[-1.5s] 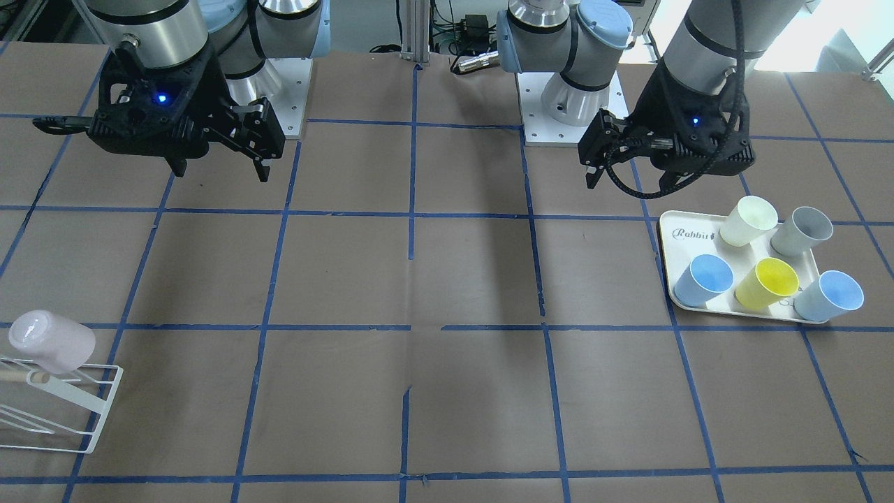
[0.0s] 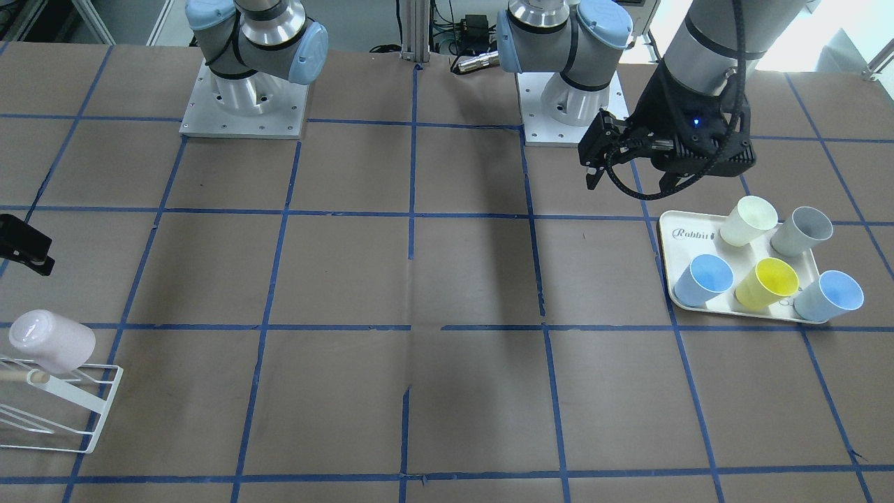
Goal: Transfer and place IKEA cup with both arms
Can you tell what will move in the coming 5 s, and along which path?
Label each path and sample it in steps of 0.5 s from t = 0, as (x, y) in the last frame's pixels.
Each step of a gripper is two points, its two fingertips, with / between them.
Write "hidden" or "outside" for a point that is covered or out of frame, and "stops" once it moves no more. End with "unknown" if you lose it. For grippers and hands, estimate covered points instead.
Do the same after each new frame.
pink plastic cup: (52, 341) (52, 341) (52, 341) (52, 341) (50, 342) (45, 344) (67, 313) (99, 269) (137, 228) (190, 191) (242, 156)
robot's left gripper: (658, 190)/(592, 185) (659, 190)/(592, 186) (657, 193)/(591, 188) (660, 192)/(592, 187) (662, 189)/(595, 184) (667, 188)/(599, 183) (666, 185)/(598, 180) (652, 182)/(585, 172) (624, 194)/(575, 176) (560, 212)/(544, 193) (485, 200)/(487, 178)
robot's right gripper: (47, 266)/outside (63, 308)/outside (65, 328)/(1, 329) (69, 333)/(7, 334) (67, 335)/(16, 335) (60, 336)/(16, 337) (40, 316)/outside (67, 250)/(19, 253) (146, 207)/(111, 219) (203, 157)/(183, 180) (230, 135)/(226, 166)

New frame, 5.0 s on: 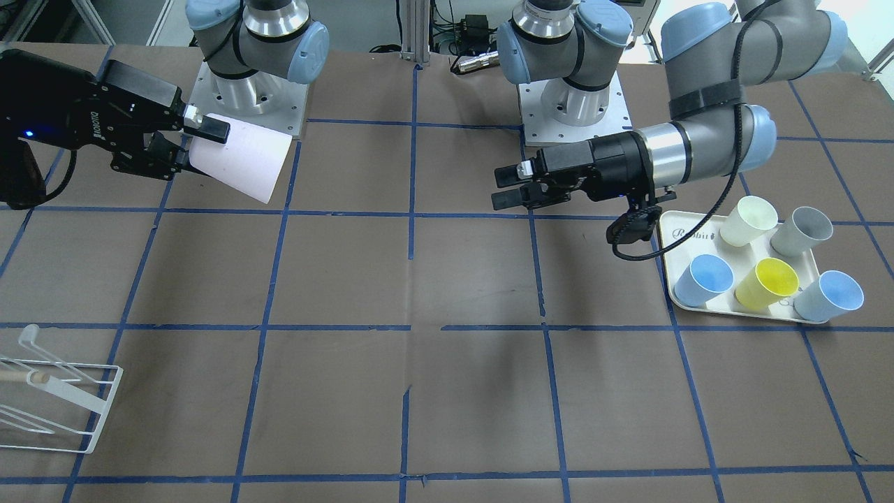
pink plastic cup: (240, 156) (281, 142) (322, 128) (344, 123) (347, 125) (350, 129) (352, 131) (353, 124) (360, 121) (369, 118) (440, 156)
robot's left gripper: (490, 202)/(492, 180) (418, 178)/(418, 154) (391, 177)/(391, 151) (377, 164)/(374, 134) (373, 164)/(373, 135) (369, 161)/(370, 135) (362, 151)/(363, 138) (361, 139)/(361, 132) (363, 127)/(363, 126) (382, 141)/(382, 139) (449, 186)/(448, 185)
robot's right gripper: (229, 136)/(224, 167) (270, 117)/(271, 151) (314, 106)/(312, 140) (332, 104)/(328, 137) (334, 107)/(330, 140) (336, 110)/(332, 141) (337, 116)/(333, 145) (335, 114)/(331, 148) (322, 106)/(318, 150) (292, 117)/(289, 160) (281, 134)/(261, 169)

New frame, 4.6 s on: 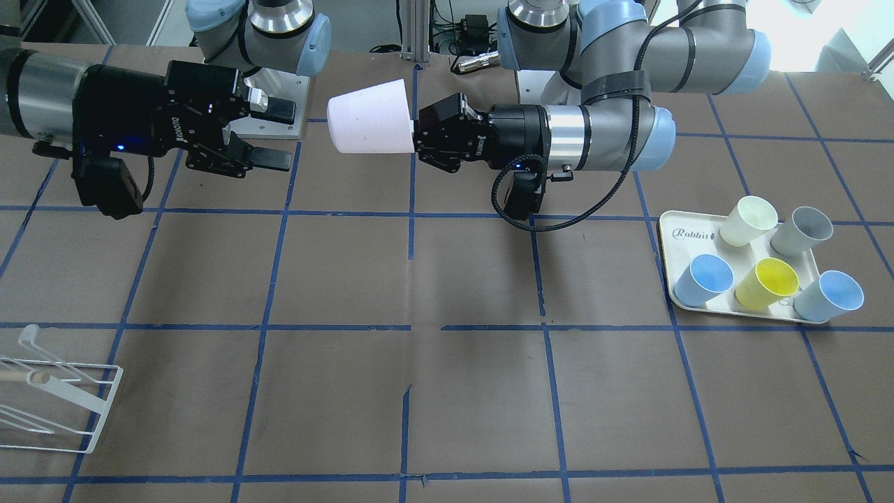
pink plastic cup: (370, 117) (450, 161) (527, 203) (576, 204) (652, 198) (678, 205) (694, 213) (699, 219) stops
robot's left gripper: (389, 147)/(389, 145) (458, 190)/(457, 189) (546, 210)/(545, 210) (625, 211)/(623, 210) (689, 204)/(687, 203) (718, 212)/(717, 211) (718, 223)/(717, 222) (716, 225)/(714, 224) (717, 227)/(709, 223) (732, 226)/(706, 213) (757, 217)/(715, 201)
robot's right gripper: (290, 118)/(286, 161) (279, 137)/(256, 170) (255, 166)/(213, 183) (262, 192)/(202, 194) (267, 210)/(201, 202) (265, 227)/(196, 219) (261, 225)/(191, 218) stops

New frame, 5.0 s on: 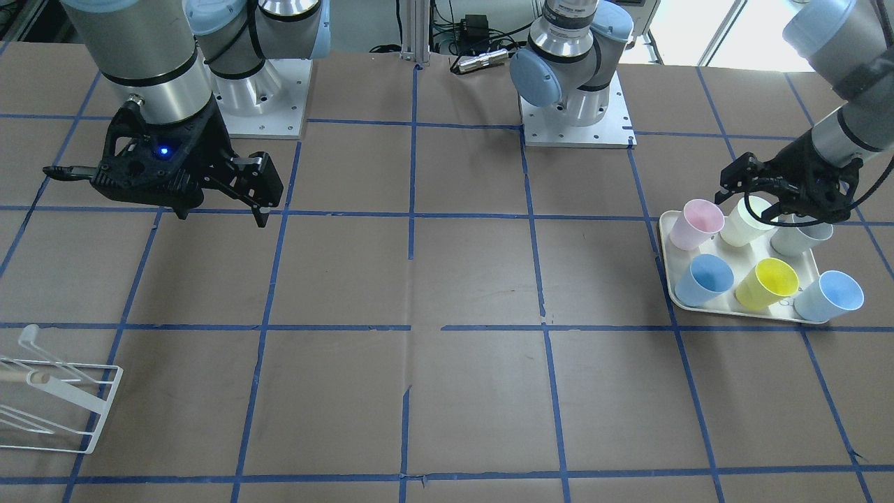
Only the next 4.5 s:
robot's left gripper: (757, 217)/(716, 201) (715, 196)/(657, 185) (643, 172)/(581, 169) (640, 167)/(574, 165) (657, 197)/(586, 195) (661, 201)/(591, 196) (657, 201)/(587, 195) (656, 199)/(586, 193) (656, 197)/(586, 191) (657, 191)/(586, 185)

